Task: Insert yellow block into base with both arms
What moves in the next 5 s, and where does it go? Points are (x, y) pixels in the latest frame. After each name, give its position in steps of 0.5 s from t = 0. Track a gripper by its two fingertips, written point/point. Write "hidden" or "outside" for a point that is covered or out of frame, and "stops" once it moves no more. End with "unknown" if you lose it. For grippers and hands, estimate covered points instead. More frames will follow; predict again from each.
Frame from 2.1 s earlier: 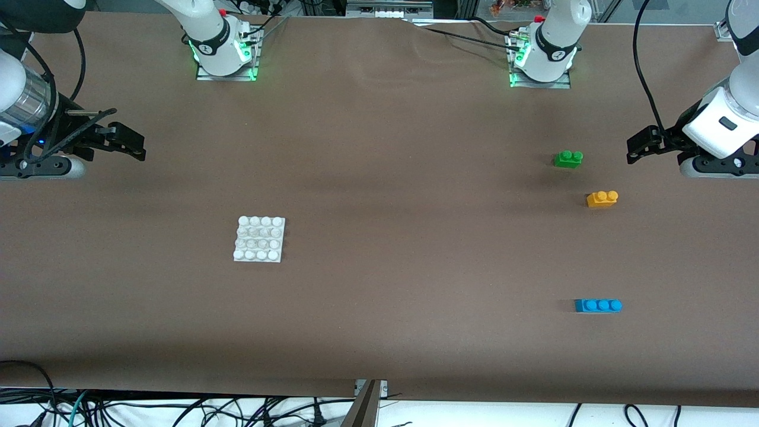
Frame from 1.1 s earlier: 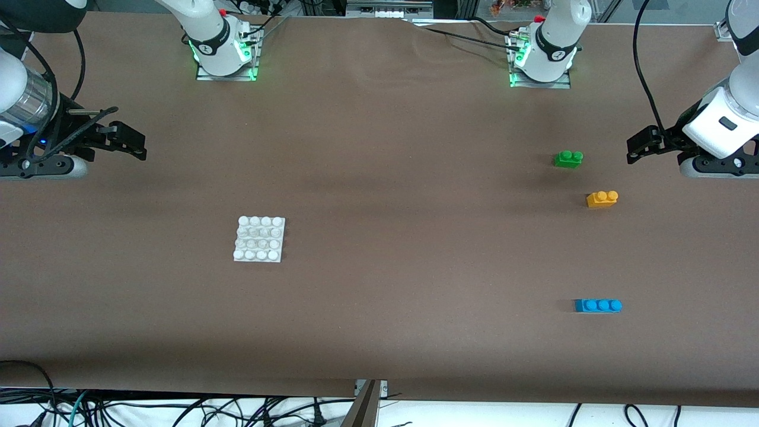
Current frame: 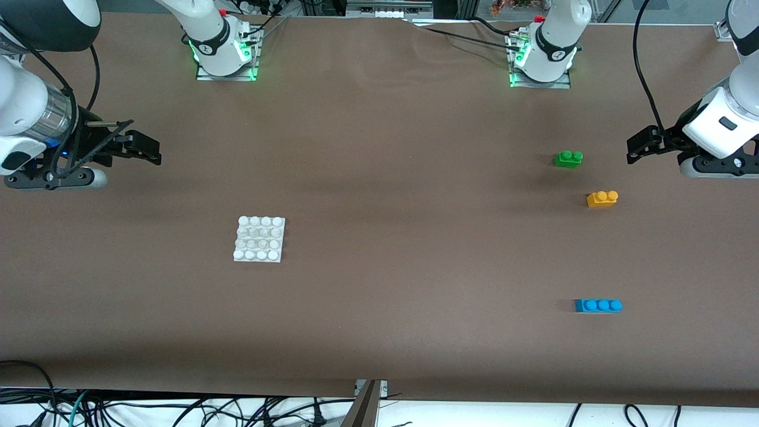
white studded base plate: (260, 238) (260, 238) (260, 238) (260, 238) (260, 238) (260, 238) (260, 238) (263, 238) (267, 237) (273, 236) (303, 232)
robot's right gripper: (113, 162)/(157, 160) (121, 163)/(165, 162) (119, 162)/(163, 160) (156, 197)/(194, 199) (188, 221)/(222, 227) (216, 236)/(247, 242) (225, 239)/(254, 245) (228, 237)/(257, 242) (233, 238)/(256, 242) (249, 235)/(269, 239) (282, 228)/(302, 231)

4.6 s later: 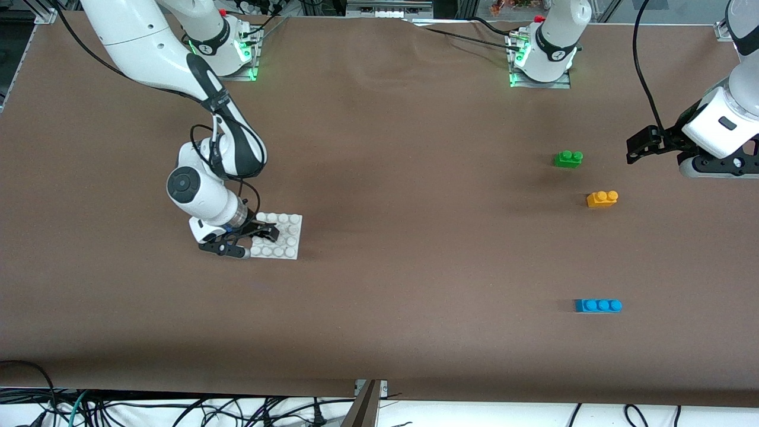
white studded base plate: (276, 235) (314, 231) (324, 231) (352, 218) (380, 220) (404, 216) (413, 210) stops
robot's left gripper: (630, 159)/(676, 160) (630, 159)/(676, 160) (630, 159)/(676, 160) (630, 159)/(676, 160) (630, 159)/(676, 160) (630, 159)/(676, 160) (630, 159)/(676, 160) (630, 159)/(676, 160) (628, 155)/(674, 156) (639, 168)/(681, 164) (631, 202)/(667, 197)
robot's right gripper: (254, 235)/(274, 239) (291, 227)/(311, 229) (301, 228)/(319, 229) (329, 218)/(347, 217) (357, 219)/(375, 218) (384, 215)/(402, 214) (391, 211)/(410, 209) (372, 228)/(400, 230) (289, 230)/(324, 235) (146, 194)/(184, 197) (106, 159)/(151, 161)

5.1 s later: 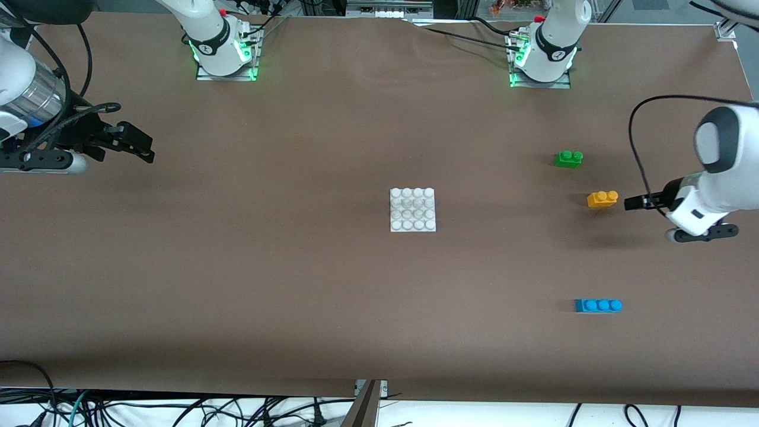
yellow block: (601, 199) (601, 199) (601, 199) (601, 199) (601, 199) (601, 199) (599, 199) (605, 202) (597, 205) (519, 207) hidden
robot's left gripper: (627, 205)/(663, 201) (602, 205)/(634, 201) (594, 199)/(625, 196) (590, 196)/(620, 193) (586, 197)/(616, 195) (588, 197)/(618, 196) (592, 198)/(613, 197) (600, 203)/(622, 202) (594, 203)/(620, 203) (515, 203)/(540, 205) (429, 194)/(454, 194)
robot's right gripper: (105, 157)/(150, 159) (90, 152)/(136, 154) (72, 150)/(117, 154) (81, 147)/(126, 151) (85, 138)/(130, 142) stops

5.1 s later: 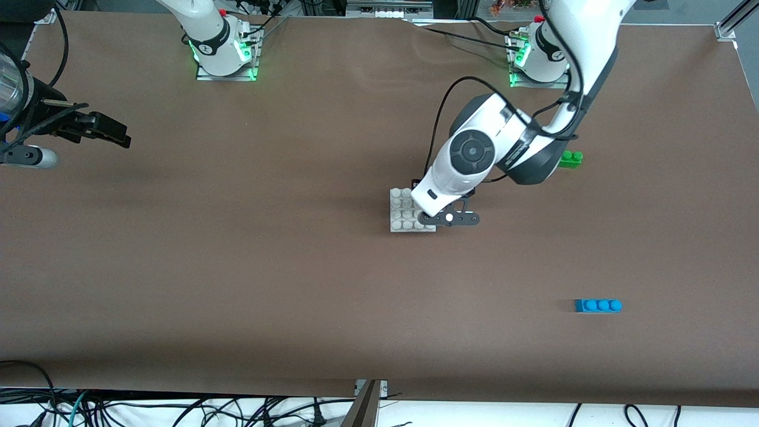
robot's left gripper: (424, 194)/(448, 195) (410, 199)/(433, 198) (407, 201)/(429, 200) (406, 201)/(427, 201) (405, 201)/(427, 201) stops
robot's right gripper: (82, 139)/(127, 143) (83, 139)/(127, 144) (83, 140)/(127, 144) (83, 140)/(127, 144) (78, 148)/(123, 152) (78, 150)/(124, 154) stops

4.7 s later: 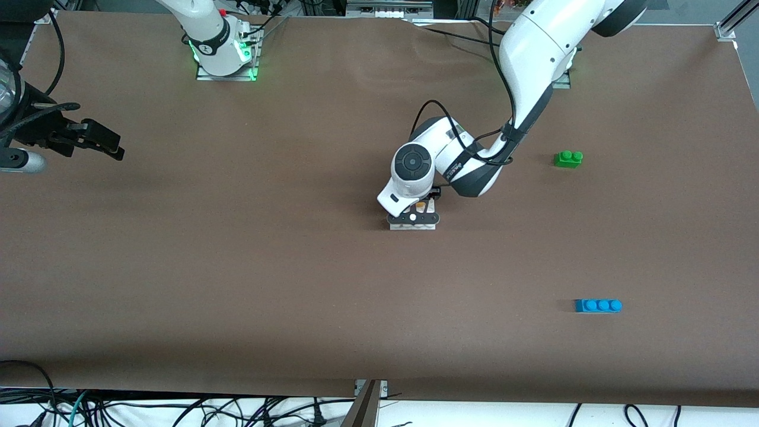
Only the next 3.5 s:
robot's left gripper: (402, 197)/(423, 197) (397, 196)/(426, 196) (406, 196)/(439, 194) (475, 204)/(515, 203) (570, 192)/(615, 189) (587, 148)/(633, 144) (607, 151)/(651, 144) (608, 150)/(653, 144)
robot's right gripper: (74, 153)/(120, 156) (73, 156)/(119, 159) (73, 157)/(119, 160) (74, 159)/(120, 162) (77, 160)/(123, 162) (85, 165)/(132, 166) stops

